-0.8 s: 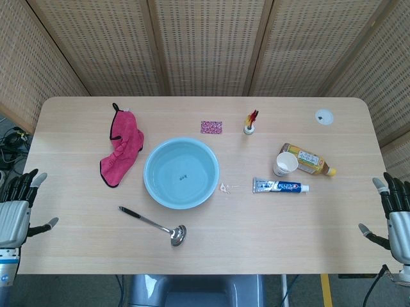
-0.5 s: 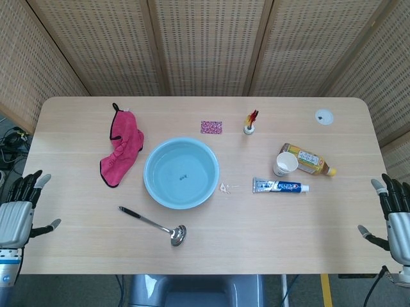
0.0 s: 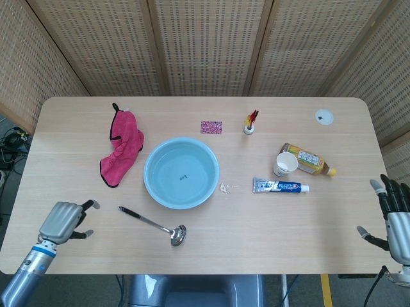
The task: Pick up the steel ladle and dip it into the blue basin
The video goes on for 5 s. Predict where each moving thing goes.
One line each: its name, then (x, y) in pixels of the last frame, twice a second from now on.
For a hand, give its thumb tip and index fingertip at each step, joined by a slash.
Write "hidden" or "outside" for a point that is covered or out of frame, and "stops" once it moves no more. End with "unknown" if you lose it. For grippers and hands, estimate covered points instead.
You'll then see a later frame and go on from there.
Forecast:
steel ladle with black handle: (157, 226) (157, 226) (157, 226) (157, 226) (157, 226) (153, 227) (148, 224) (151, 210) (162, 187) (173, 170) (176, 169)
left robot hand: (92, 232)/(99, 207) (115, 226)/(123, 207) (133, 222)/(142, 207) (137, 221)/(147, 209) (140, 221)/(149, 210) (139, 220)/(147, 209) (134, 216)/(141, 206) (135, 203)/(143, 193) (146, 179)/(154, 169) (159, 163)/(166, 153) (164, 163)/(169, 153)
right robot hand: (357, 226)/(371, 180) (358, 226)/(371, 180) (358, 226)/(371, 179) (359, 225)/(373, 178) (359, 226)/(373, 179) (359, 226)/(372, 179) (359, 226)/(373, 179) (361, 225)/(376, 178) (367, 223)/(384, 176) (372, 220)/(392, 173) (374, 219)/(395, 172)

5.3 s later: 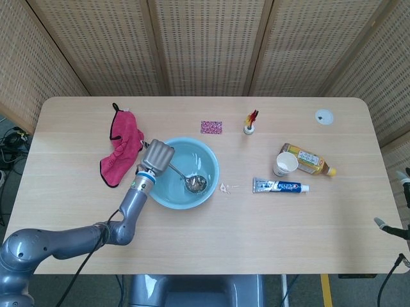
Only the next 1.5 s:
steel ladle with black handle: (175, 168) (176, 166) (178, 160) (177, 155)
left robot hand: (164, 164)/(170, 154) (167, 162)/(173, 152) (168, 155)/(175, 145) (166, 149)/(173, 138)

